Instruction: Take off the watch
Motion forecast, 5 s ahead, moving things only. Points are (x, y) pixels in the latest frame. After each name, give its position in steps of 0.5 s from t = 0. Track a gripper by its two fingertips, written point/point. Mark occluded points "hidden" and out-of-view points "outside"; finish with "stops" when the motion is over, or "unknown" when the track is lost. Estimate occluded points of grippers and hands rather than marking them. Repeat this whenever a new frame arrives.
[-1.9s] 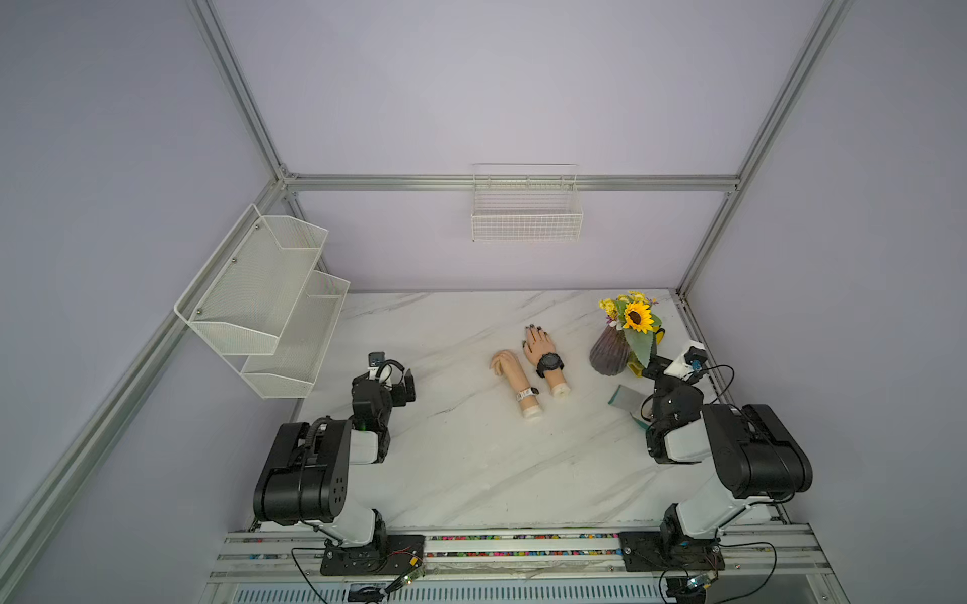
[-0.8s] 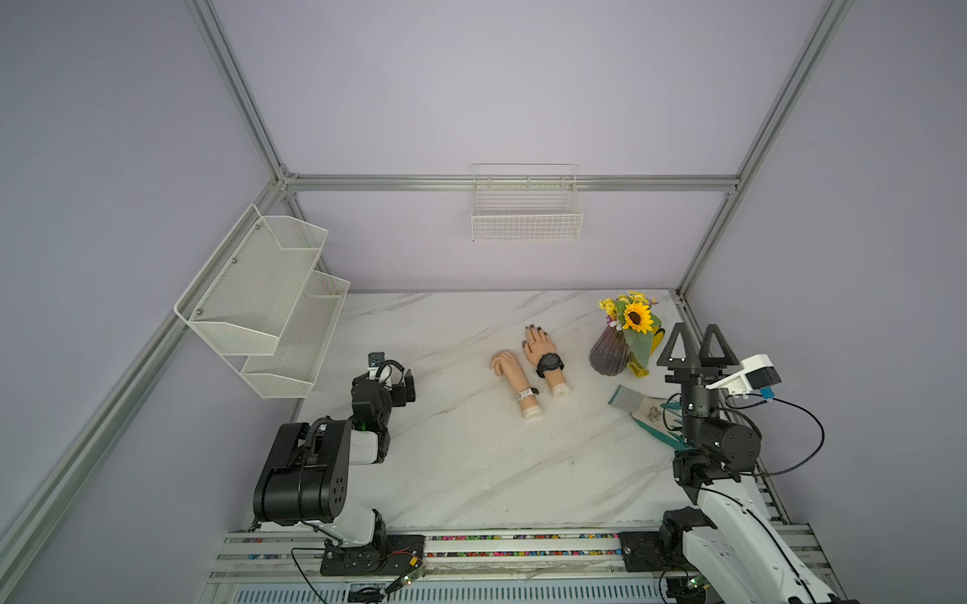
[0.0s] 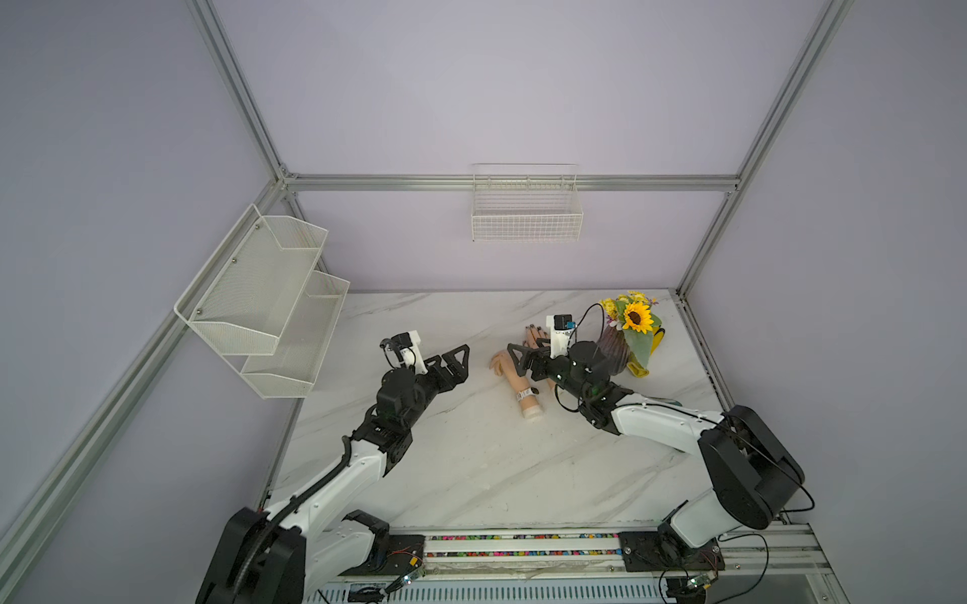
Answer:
plain mannequin hand: (515, 381) (515, 381) (506, 385) (505, 388) (505, 388) (493, 389) (483, 393) (476, 400) (470, 426) (483, 429) (484, 423)
white-strap watch: (527, 393) hidden (511, 399) (508, 400) (509, 400) (500, 404) (493, 408) (493, 406) (493, 436) (503, 433) (503, 431)
robot's left gripper: (441, 357)/(468, 348) (480, 401)/(493, 378) (490, 391)/(504, 369) (485, 383)/(502, 369) (499, 378)/(507, 373) (485, 381)/(493, 377) (469, 385)/(497, 374) (455, 372)/(490, 364) (430, 378)/(467, 370) (443, 396)/(481, 391) (463, 457)/(485, 434)
robot's right gripper: (509, 346)/(537, 340) (509, 386)/(534, 380) (503, 402)/(518, 397) (507, 400)/(530, 392) (506, 403)/(532, 396) (486, 414)/(512, 408) (485, 423)/(500, 418) (484, 425)/(493, 421) (488, 451)/(497, 451) (509, 407)/(528, 407) (510, 397)/(538, 377)

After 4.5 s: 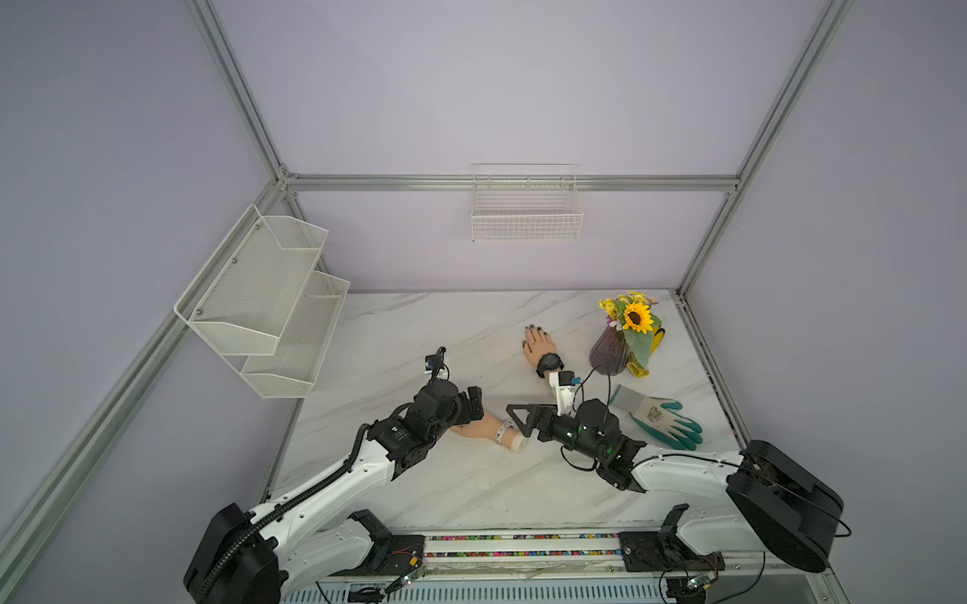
plain mannequin hand: (483, 429) (484, 423) (485, 418) (485, 412) (486, 403) (485, 403) stops
robot's left gripper: (443, 396)/(481, 391) (463, 457)/(485, 434) (488, 435)/(495, 412) (486, 421)/(491, 413) (486, 413)/(494, 408) (485, 413)/(492, 409) (478, 415)/(492, 406) (474, 410)/(482, 403) stops
robot's right gripper: (509, 407)/(528, 407) (510, 397)/(538, 377) (492, 419)/(515, 401) (492, 431)/(509, 420) (488, 407)/(507, 397) (487, 415)/(501, 409) (489, 418)/(504, 412) (488, 421)/(502, 415) (486, 416)/(504, 407) (479, 419)/(500, 411) (476, 426)/(497, 417)

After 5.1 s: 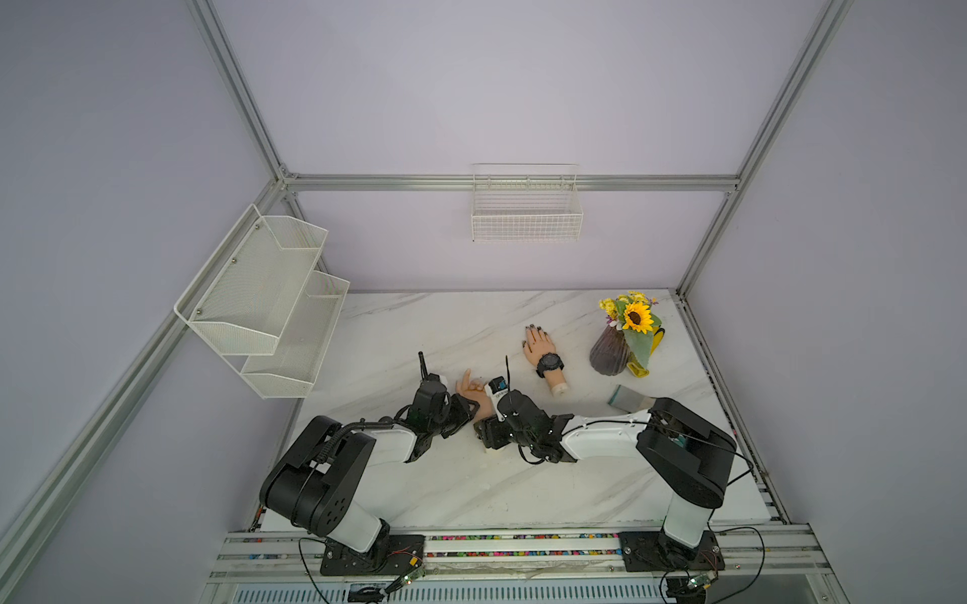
white-strap watch: hidden hidden hidden (481, 428) (482, 428) (479, 427) (479, 424) (479, 424) (478, 424) (484, 421) (515, 402)
robot's right gripper: (476, 426)/(496, 417) (481, 422)/(496, 417) (485, 420)/(495, 416) (493, 412)/(494, 412) (499, 412)/(500, 412) (516, 422)/(528, 420) (508, 430)/(519, 424) (485, 419)/(500, 408) (484, 419)/(497, 412) (506, 416)/(507, 415) (547, 406)/(548, 407)

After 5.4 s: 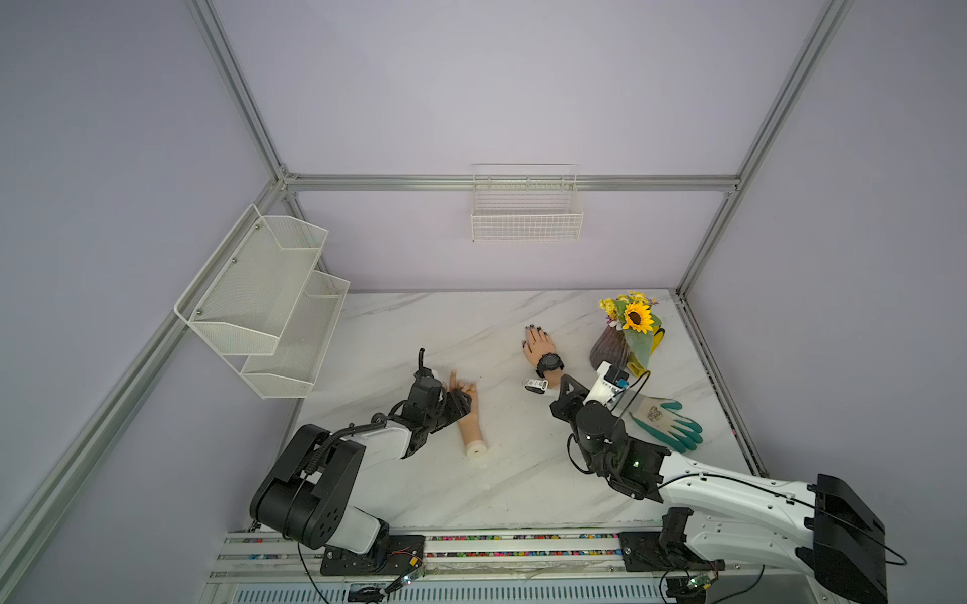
white-strap watch: (539, 387) (511, 362) (483, 337) (462, 320) (468, 332) (474, 337) stops
robot's left gripper: (452, 411)/(470, 400) (432, 401)/(461, 386) (416, 399)/(450, 386) (406, 407)/(442, 393) (407, 409)/(443, 395) (407, 409)/(443, 395) (423, 401)/(458, 392) (428, 400)/(463, 392) stops
robot's right gripper: (564, 376)/(565, 377) (517, 327)/(519, 328) (489, 300)/(490, 300) (478, 318)/(478, 319) (478, 327)/(483, 335) (492, 298)/(503, 308) (521, 353)/(548, 358) (530, 359)/(563, 366) (538, 348)/(572, 356) (539, 366)/(571, 373) (541, 376)/(558, 378)

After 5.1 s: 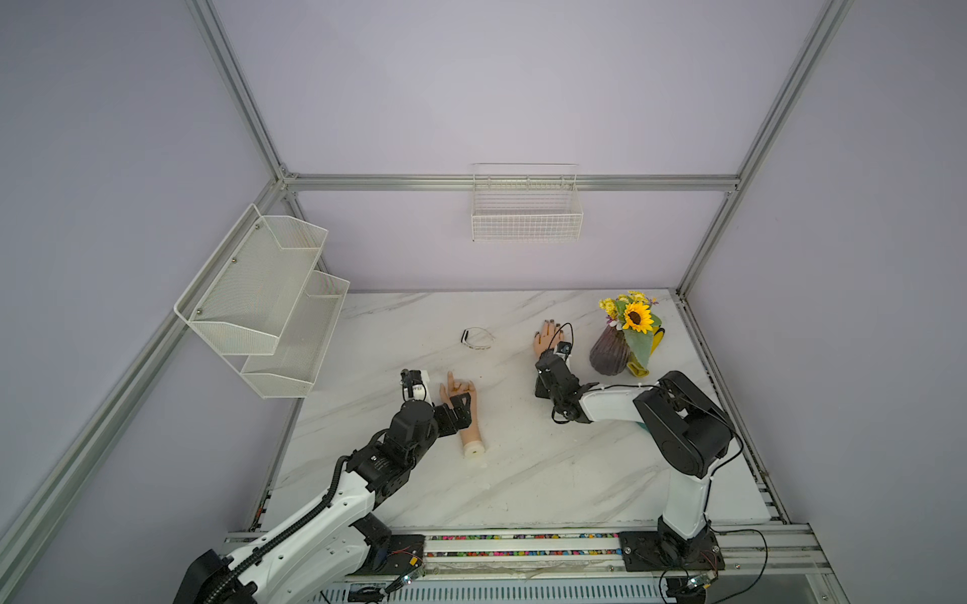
mannequin hand with dark nails: (545, 353) (528, 367) (511, 380) (499, 388) (497, 389) (496, 388) (495, 393) (496, 397) (502, 408) (507, 419) (513, 426)
black watch: hidden hidden hidden (509, 393) (505, 394) (503, 394) (499, 399) (500, 405) (508, 418) (516, 432) (523, 440)
robot's left gripper: (436, 405)/(469, 396) (468, 393)/(497, 379) (474, 402)/(497, 381) (484, 397)/(493, 381) (492, 381)/(495, 378) (488, 377)/(492, 375) (489, 379)/(493, 377) (489, 381)/(504, 378) (479, 378)/(515, 382) (506, 424)/(530, 453) (508, 431)/(524, 456)
robot's right gripper: (541, 376)/(558, 379) (520, 387)/(536, 387) (512, 395)/(526, 394) (509, 404)/(523, 402) (510, 404)/(524, 403) (505, 404)/(528, 398) (494, 413)/(507, 409) (496, 420)/(504, 418) (509, 443)/(514, 443) (525, 464)/(530, 465) (525, 451)/(536, 454)

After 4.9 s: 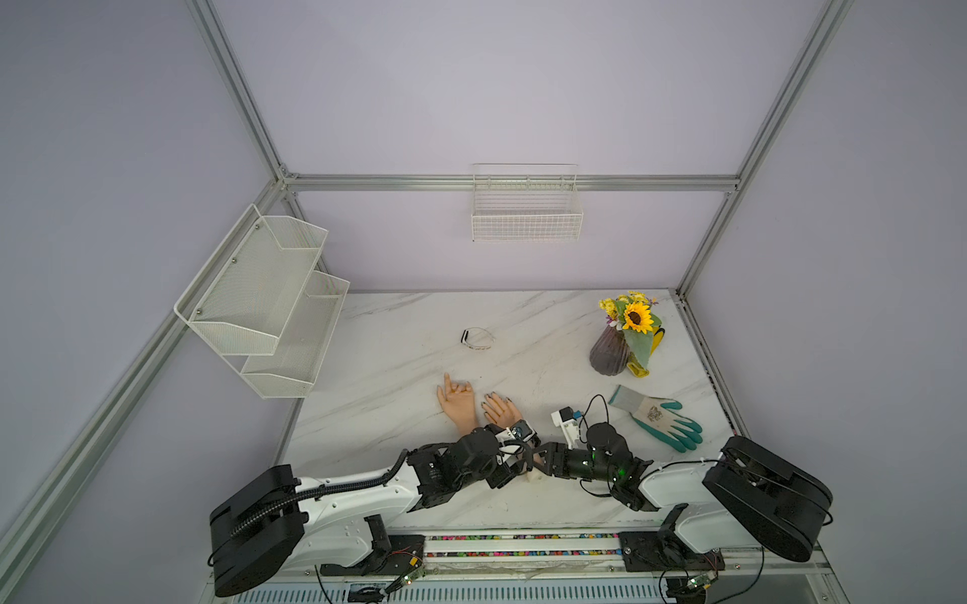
black watch: (523, 442) (523, 430) (526, 431) (527, 432) (527, 432) (526, 431) (520, 430) (516, 426) (515, 420) stops
robot's left gripper: (508, 433)/(525, 459) (510, 421)/(526, 441) (529, 408)/(543, 424) (535, 416)/(542, 423) (533, 417)/(542, 425) (531, 419)/(535, 423) (530, 418)/(535, 422) (523, 415)/(529, 418) (518, 404)/(524, 407) (515, 399)/(528, 407) (504, 398)/(523, 413)
robot's right gripper: (524, 455)/(533, 458) (533, 425)/(546, 429) (543, 414)/(562, 421) (558, 409)/(576, 421) (558, 410)/(576, 422) (551, 417)/(567, 426) (534, 438)/(546, 444) (531, 436)/(540, 442) (529, 428)/(538, 436) (539, 415)/(556, 429) (541, 367)/(564, 373)

